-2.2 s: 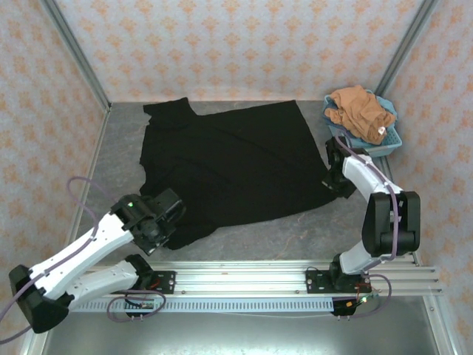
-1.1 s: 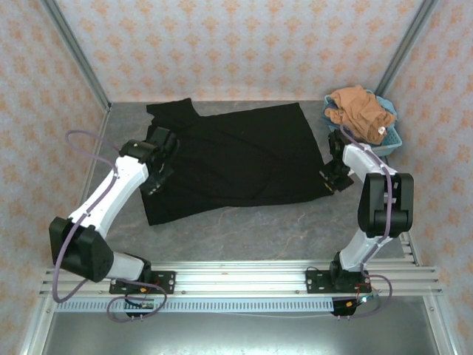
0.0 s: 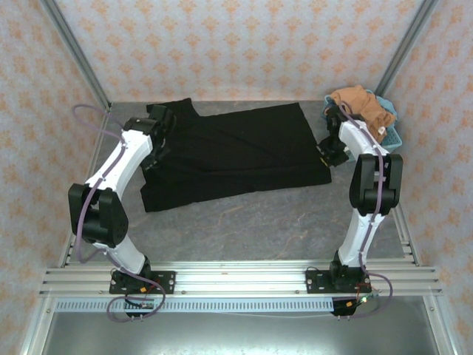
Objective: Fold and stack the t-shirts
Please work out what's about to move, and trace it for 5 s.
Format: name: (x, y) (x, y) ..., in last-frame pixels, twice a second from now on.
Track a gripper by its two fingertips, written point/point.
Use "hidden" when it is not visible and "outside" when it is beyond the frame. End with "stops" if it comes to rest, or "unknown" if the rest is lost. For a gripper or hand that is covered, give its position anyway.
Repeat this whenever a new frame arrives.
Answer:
black t-shirt: (227, 154) (226, 153) (225, 152) (225, 152) (225, 152) (225, 152) (225, 151) (225, 159) (225, 173) stops
robot's left gripper: (148, 161)/(149, 161) (149, 157)/(150, 157) (149, 156)/(149, 156) (142, 155)/(158, 145) (144, 217)/(157, 203) (146, 213)/(154, 202) (147, 200)/(147, 200) (138, 208)/(138, 208) (124, 223)/(135, 212) (153, 201)/(165, 188) (165, 195)/(170, 189)
robot's right gripper: (327, 163)/(327, 163) (323, 154)/(323, 154) (320, 146)/(320, 146) (313, 135)/(324, 144) (318, 165)/(330, 176) (316, 169)/(327, 179) (319, 167)/(324, 170) (324, 189)/(324, 189) (324, 206)/(333, 213) (304, 182)/(317, 193) (300, 180)/(312, 191)

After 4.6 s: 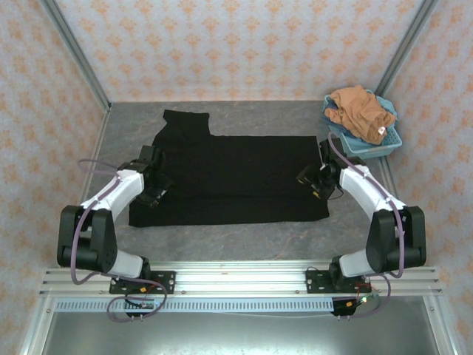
robot's left gripper: (156, 201)/(167, 189) (168, 191)/(169, 190) (172, 173)/(172, 173) (179, 165)/(180, 164) (185, 167)/(186, 166) (178, 167)/(193, 162) (190, 173)/(200, 166) (211, 175)/(221, 170) (220, 190)/(231, 186) (215, 186)/(226, 182) (183, 193)/(191, 187)
robot's right gripper: (302, 181)/(314, 191) (300, 180)/(312, 191) (300, 182)/(312, 192) (302, 183)/(313, 193) (302, 184)/(313, 194) (302, 183)/(313, 194) (303, 183)/(313, 193) (302, 183)/(313, 196) (302, 170)/(311, 182) (311, 170)/(317, 180) (311, 192)/(314, 196)

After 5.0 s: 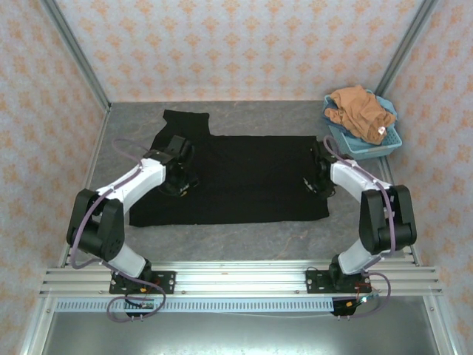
robot's left gripper: (185, 190)/(194, 185) (173, 214)/(182, 209) (169, 220)/(177, 214) (162, 190)/(170, 184) (165, 204)/(172, 198) (165, 204)/(172, 198) (160, 203)/(169, 194) (163, 140)/(174, 131) (155, 124)/(164, 115) (161, 116)/(169, 106) (166, 116)/(171, 107)
robot's right gripper: (311, 189)/(314, 193) (313, 201)/(316, 205) (316, 209)/(320, 214) (306, 184)/(315, 192) (297, 202)/(306, 209) (296, 203)/(304, 210) (297, 199)/(306, 207) (299, 153)/(311, 161) (297, 145)/(310, 151) (298, 147)/(311, 153) (299, 150)/(311, 156)

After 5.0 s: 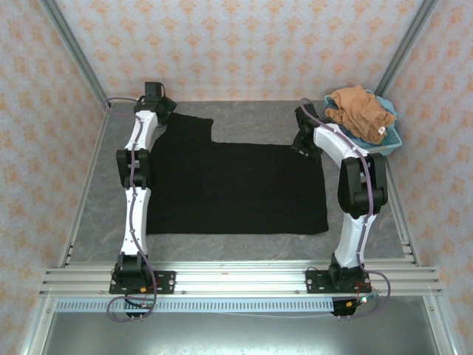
black t-shirt: (225, 185) (226, 185) (226, 186) (226, 185) (226, 185) (226, 185) (228, 188) (227, 194) (226, 200) (226, 203) (226, 204)
robot's left gripper: (166, 116)/(171, 107) (174, 120)/(179, 115) (176, 125)/(176, 125) (174, 116)/(175, 115) (177, 116)/(178, 116) (172, 118)/(172, 117) (162, 127)/(162, 127) (141, 160)/(141, 159) (133, 193)/(134, 193) (134, 207)/(135, 207) (136, 212)/(136, 212)
robot's right gripper: (299, 150)/(311, 156) (299, 149)/(311, 156) (303, 145)/(316, 152) (310, 142)/(322, 149) (313, 146)/(316, 148) (318, 144)/(318, 144) (319, 148)/(319, 148) (321, 169)/(321, 169) (322, 182)/(322, 182) (325, 186)/(325, 186) (326, 189)/(326, 189)

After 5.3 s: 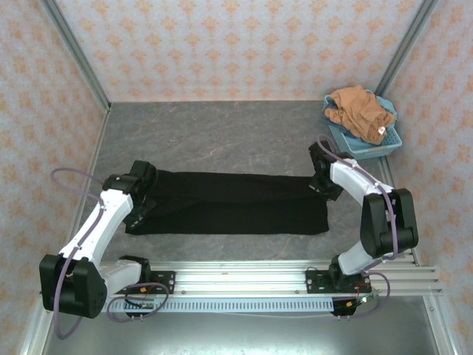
black t-shirt: (225, 204) (225, 204) (225, 204) (225, 204) (225, 204) (225, 204) (227, 200) (242, 189) (264, 180) (268, 175) (268, 176)
robot's left gripper: (137, 217)/(137, 217) (137, 220)/(137, 219) (136, 221)/(136, 221) (137, 215)/(137, 215) (126, 205)/(139, 195) (153, 220)/(158, 214) (154, 215)/(158, 210) (171, 167)/(176, 163) (228, 126)/(233, 121) (236, 117)/(243, 106) (230, 139)/(239, 131)
robot's right gripper: (326, 193)/(327, 193) (323, 191)/(331, 196) (321, 192)/(329, 197) (320, 193)/(327, 198) (317, 189)/(325, 194) (304, 186)/(312, 190) (304, 187)/(312, 191) (310, 203)/(317, 208) (294, 220)/(300, 227) (280, 209)/(288, 219) (297, 194)/(306, 203)

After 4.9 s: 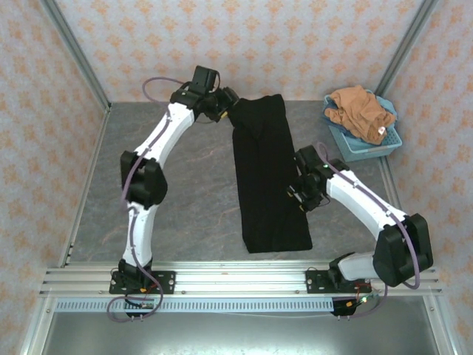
black t-shirt: (268, 176) (268, 176) (268, 176) (267, 176) (266, 176) (265, 176) (263, 176) (261, 176) stops
robot's left gripper: (225, 112)/(235, 101) (223, 233)/(238, 228) (239, 244)/(251, 239) (244, 245)/(245, 245) (241, 244)/(241, 244) (237, 243)/(237, 243) (234, 240)/(234, 240) (230, 242)/(230, 242) stops
robot's right gripper: (293, 196)/(301, 205) (299, 213)/(310, 221) (302, 224)/(314, 231) (303, 229)/(315, 236) (301, 235)/(316, 242) (303, 238)/(317, 245) (304, 239)/(317, 246) (299, 242)/(312, 248) (284, 245)/(296, 249) (284, 250)/(295, 253) (285, 240)/(285, 240)

